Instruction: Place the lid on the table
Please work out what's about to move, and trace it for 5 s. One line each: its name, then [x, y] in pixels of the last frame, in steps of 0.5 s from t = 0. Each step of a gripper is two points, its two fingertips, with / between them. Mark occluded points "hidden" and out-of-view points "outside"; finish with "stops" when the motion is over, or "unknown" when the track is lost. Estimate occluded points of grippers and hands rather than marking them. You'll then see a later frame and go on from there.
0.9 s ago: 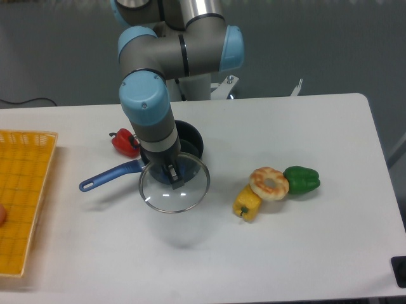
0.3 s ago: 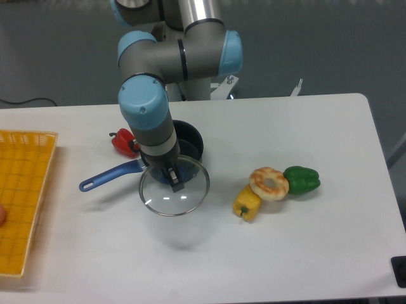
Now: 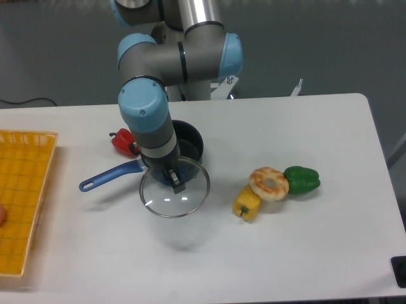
glass lid with blue knob: [174, 187] [176, 194] [180, 205] [179, 211] [179, 218] [178, 224] [178, 225] [177, 225] [176, 226] [175, 228] [174, 228]
gripper: [176, 185]/[168, 171] [177, 193]/[168, 181] [184, 202]/[173, 191] [185, 208]/[173, 198] [184, 218]/[171, 210] [183, 221]/[169, 213] [183, 222]/[169, 214] [182, 222]/[168, 215] [182, 223]/[167, 215] [181, 226]/[165, 218] [180, 228]/[163, 219]

